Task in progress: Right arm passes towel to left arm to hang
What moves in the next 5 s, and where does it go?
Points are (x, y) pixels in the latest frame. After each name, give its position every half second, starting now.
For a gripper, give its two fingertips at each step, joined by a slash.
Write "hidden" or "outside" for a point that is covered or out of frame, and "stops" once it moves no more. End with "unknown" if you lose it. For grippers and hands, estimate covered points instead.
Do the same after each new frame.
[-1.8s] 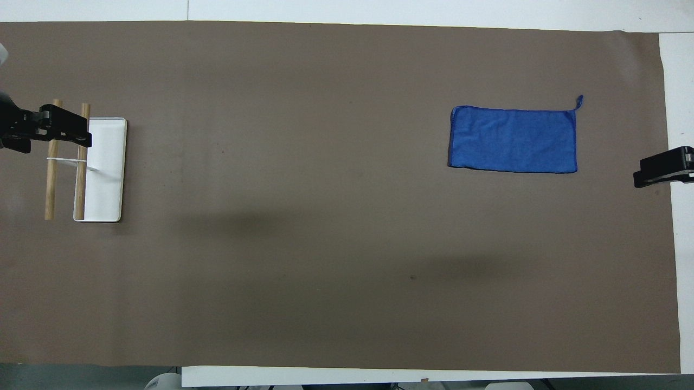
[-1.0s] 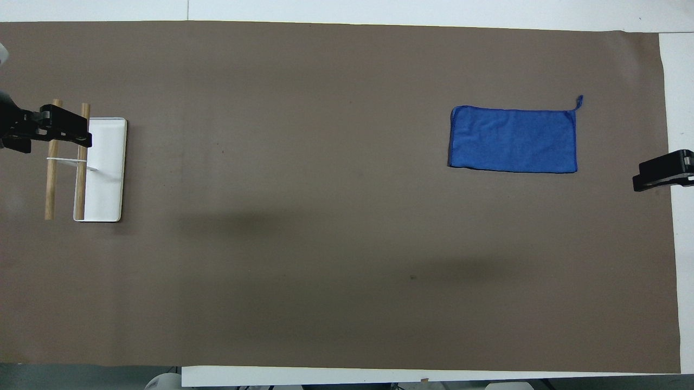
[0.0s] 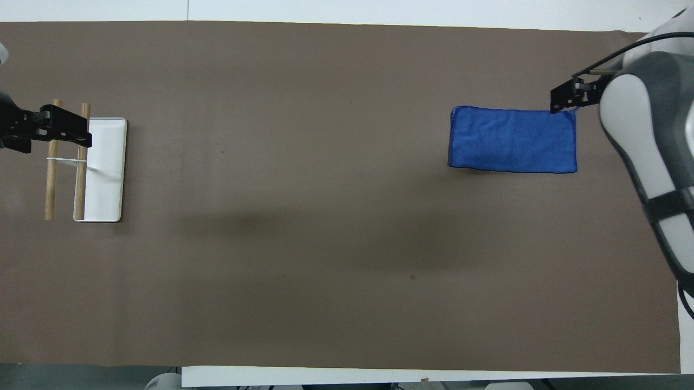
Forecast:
blue towel: (513, 139) (513, 139) (513, 139) (513, 139) (510, 138) (496, 137) (462, 137) (386, 143) (305, 151) (253, 156) (243, 155)
robot's left gripper: (82, 143)/(24, 149) (82, 143)/(24, 149) (85, 144)/(26, 149) (85, 144)/(27, 149) (85, 144)/(27, 149) (85, 144)/(27, 149) (86, 144)/(28, 149) (90, 140)/(32, 153) (123, 132)/(83, 168) (154, 117)/(142, 167) (178, 110)/(174, 160)
robot's right gripper: (594, 108)/(547, 107) (551, 116)/(512, 116) (532, 128)/(498, 128) (530, 128)/(498, 130) (523, 131)/(505, 133) (514, 132)/(512, 132) (477, 117)/(475, 117) (400, 120)/(398, 118) (313, 127)/(311, 126) (265, 130)/(263, 127) (258, 131)/(257, 128)

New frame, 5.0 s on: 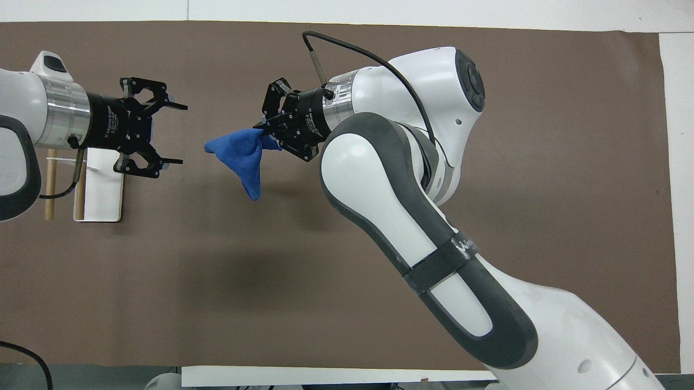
blue towel: (243, 155) (242, 153) (238, 156) (236, 155) (235, 153) (230, 151) (219, 151) (170, 146) (86, 130) (52, 128) (54, 134)
robot's left gripper: (179, 110)/(176, 159) (208, 113)/(207, 160) (221, 112)/(223, 152) (223, 124)/(224, 138) (223, 130)/(224, 131) (222, 129)/(222, 130) (203, 128)/(203, 129) (132, 125)/(132, 126) (36, 115)/(37, 116) outside outside
robot's right gripper: (258, 131)/(257, 128) (259, 129)/(257, 126) (253, 133)/(252, 131) (254, 133)/(252, 131) (254, 133)/(252, 131) (264, 146)/(247, 116) (335, 133)/(298, 103) (496, 106)/(449, 94) (650, 119)/(588, 114) outside/(661, 150) outside/(669, 180)

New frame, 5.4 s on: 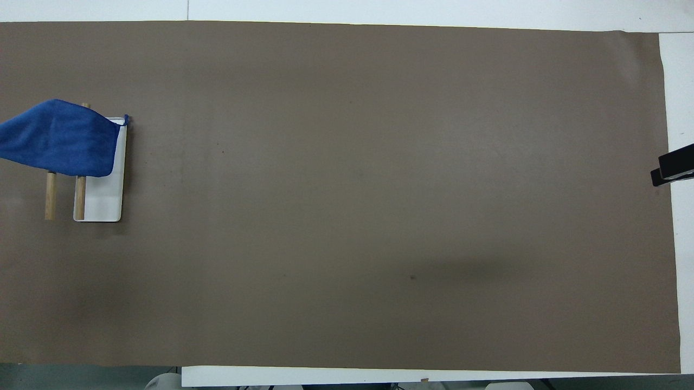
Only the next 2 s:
blue towel: (59, 139) (66, 143) (80, 144) stops
robot's left gripper: outside outside outside (12, 99)/outside (55, 106)/(3, 129)

